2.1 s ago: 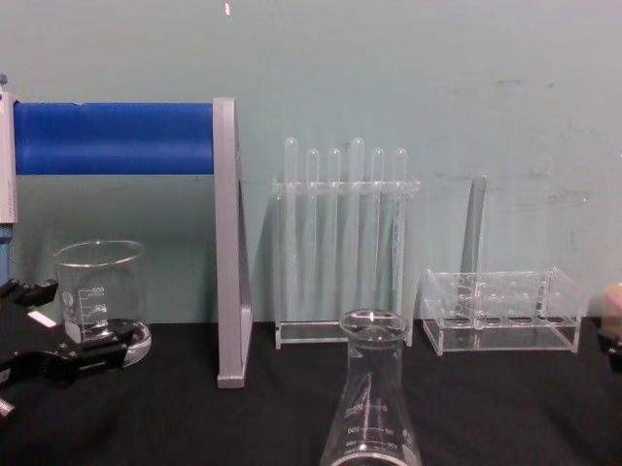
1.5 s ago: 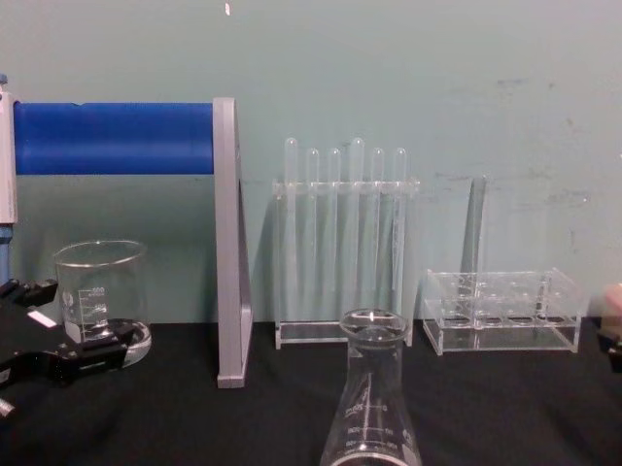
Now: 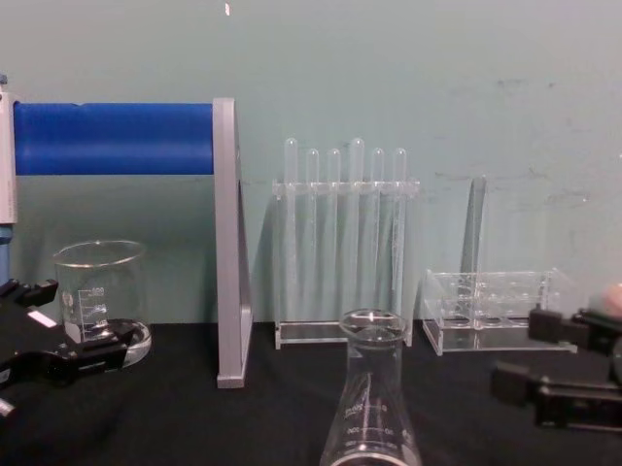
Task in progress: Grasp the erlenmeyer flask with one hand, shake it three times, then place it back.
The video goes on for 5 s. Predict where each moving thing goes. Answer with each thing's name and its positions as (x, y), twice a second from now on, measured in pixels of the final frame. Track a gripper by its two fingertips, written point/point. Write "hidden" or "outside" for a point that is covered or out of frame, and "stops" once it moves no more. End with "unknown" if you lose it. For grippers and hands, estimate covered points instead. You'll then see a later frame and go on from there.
glass erlenmeyer flask: (371, 427) (371, 427) (371, 427) (371, 427) (371, 427) (371, 427) (371, 427) (371, 427) (385, 372) (399, 317) (462, 270)
robot's right gripper: (497, 373)/(535, 319) (423, 401)/(460, 345) (368, 389)/(408, 337) (343, 376)/(386, 330) (339, 382)/(381, 333) (340, 380)/(382, 332) (343, 373)/(376, 336) (351, 364)/(370, 343) (351, 364)/(370, 343) (369, 277)/(391, 263) (459, 164)/(487, 159)

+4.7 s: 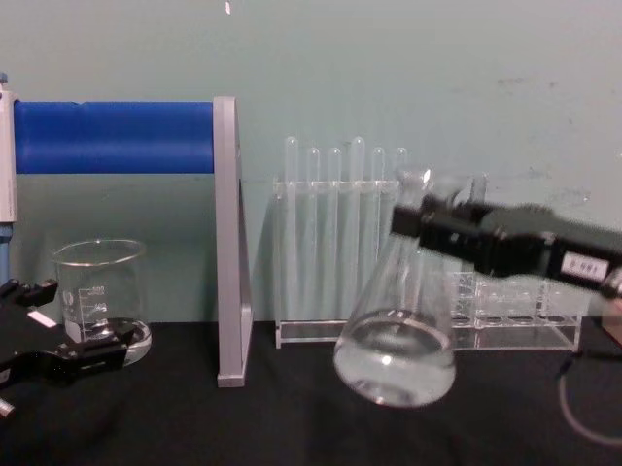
glass erlenmeyer flask: (404, 295) (500, 254) (553, 240) (436, 260) (324, 277) (422, 259) (569, 242) (503, 250) (494, 248) (485, 246) (539, 241)
robot's right gripper: (396, 217)/(421, 207) (507, 157)/(537, 153) (561, 163)/(594, 160) (454, 176)/(484, 171) (294, 194)/(325, 186) (364, 179)/(395, 173) (565, 165)/(600, 161) (507, 171)/(540, 167) (328, 190)/(359, 182) (393, 175)/(423, 169) (569, 161)/(603, 157)

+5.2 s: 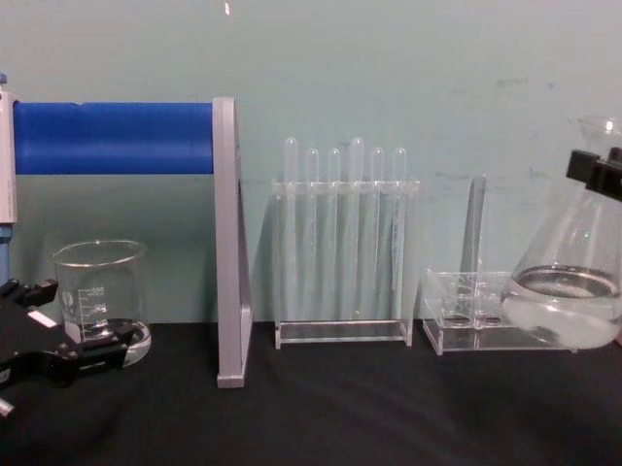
glass erlenmeyer flask: (578, 239) (408, 265) (347, 274) (471, 256) (617, 254) (527, 259) (415, 270) (407, 283) (389, 328) (382, 370) (381, 394)
robot's right gripper: (581, 161)/(615, 158) (412, 182)/(441, 175) (311, 194)/(341, 185) (466, 174)/(498, 169) outside (504, 181)/(538, 177) (404, 191)/(435, 185) (403, 197)/(433, 190) (378, 245)/(405, 233) (367, 294)/(391, 277) (364, 324)/(386, 305)

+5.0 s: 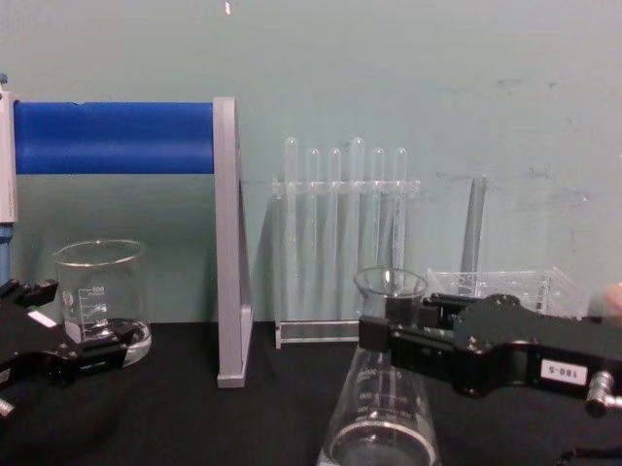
glass erlenmeyer flask: (381, 394) (379, 415) (376, 422) (373, 429) (370, 436) stops
robot's right gripper: (364, 324)/(386, 305) (359, 347)/(380, 326) (352, 360)/(374, 338) (347, 369)/(368, 347) (348, 377)/(370, 355) (350, 378)/(371, 355) (350, 379)/(371, 356) (340, 392)/(380, 350) (337, 395)/(385, 345) (337, 394)/(385, 344) (347, 411)/(391, 356)

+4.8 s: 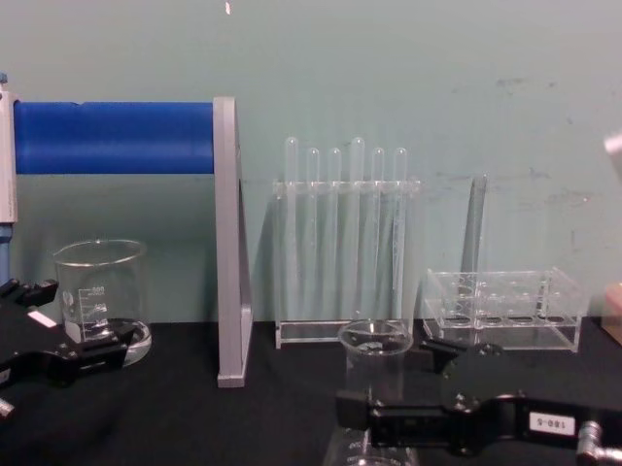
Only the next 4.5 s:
robot's right gripper: (339, 401)/(385, 349) (384, 433)/(424, 372) (477, 393)/(523, 347) (512, 338)/(577, 315) (499, 372)/(565, 350) stops

